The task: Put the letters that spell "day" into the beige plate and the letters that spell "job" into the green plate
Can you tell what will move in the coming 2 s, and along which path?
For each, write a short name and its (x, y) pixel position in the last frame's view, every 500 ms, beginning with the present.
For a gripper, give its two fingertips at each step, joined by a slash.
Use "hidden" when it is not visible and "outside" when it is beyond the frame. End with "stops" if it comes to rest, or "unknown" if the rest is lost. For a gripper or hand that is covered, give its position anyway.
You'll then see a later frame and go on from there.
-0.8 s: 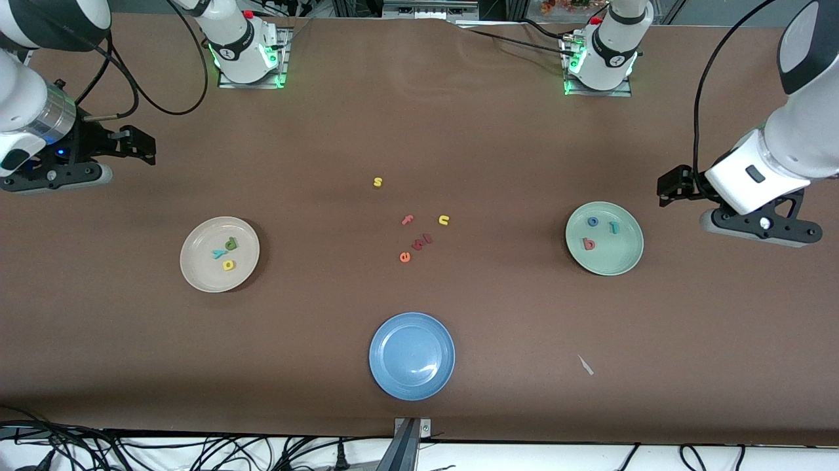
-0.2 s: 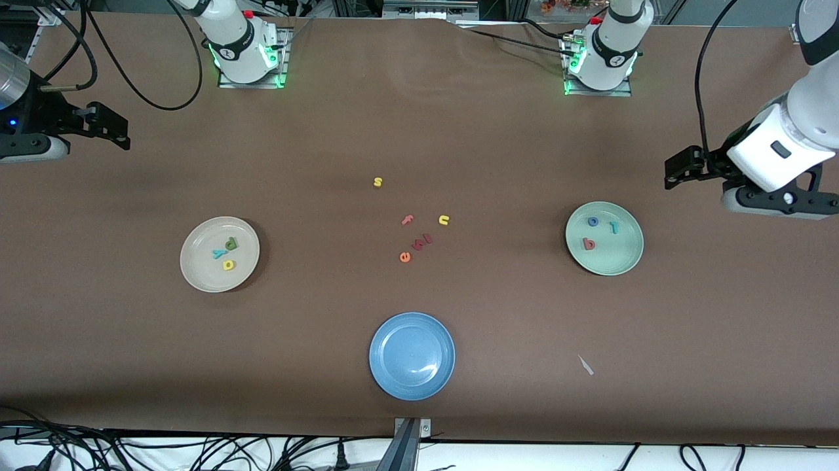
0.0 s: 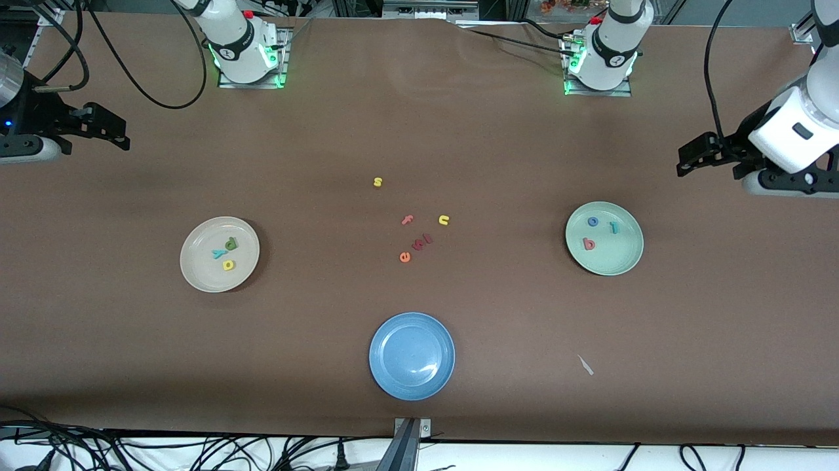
robot's left gripper: (679, 171)/(731, 174) (669, 160)/(720, 163) stops

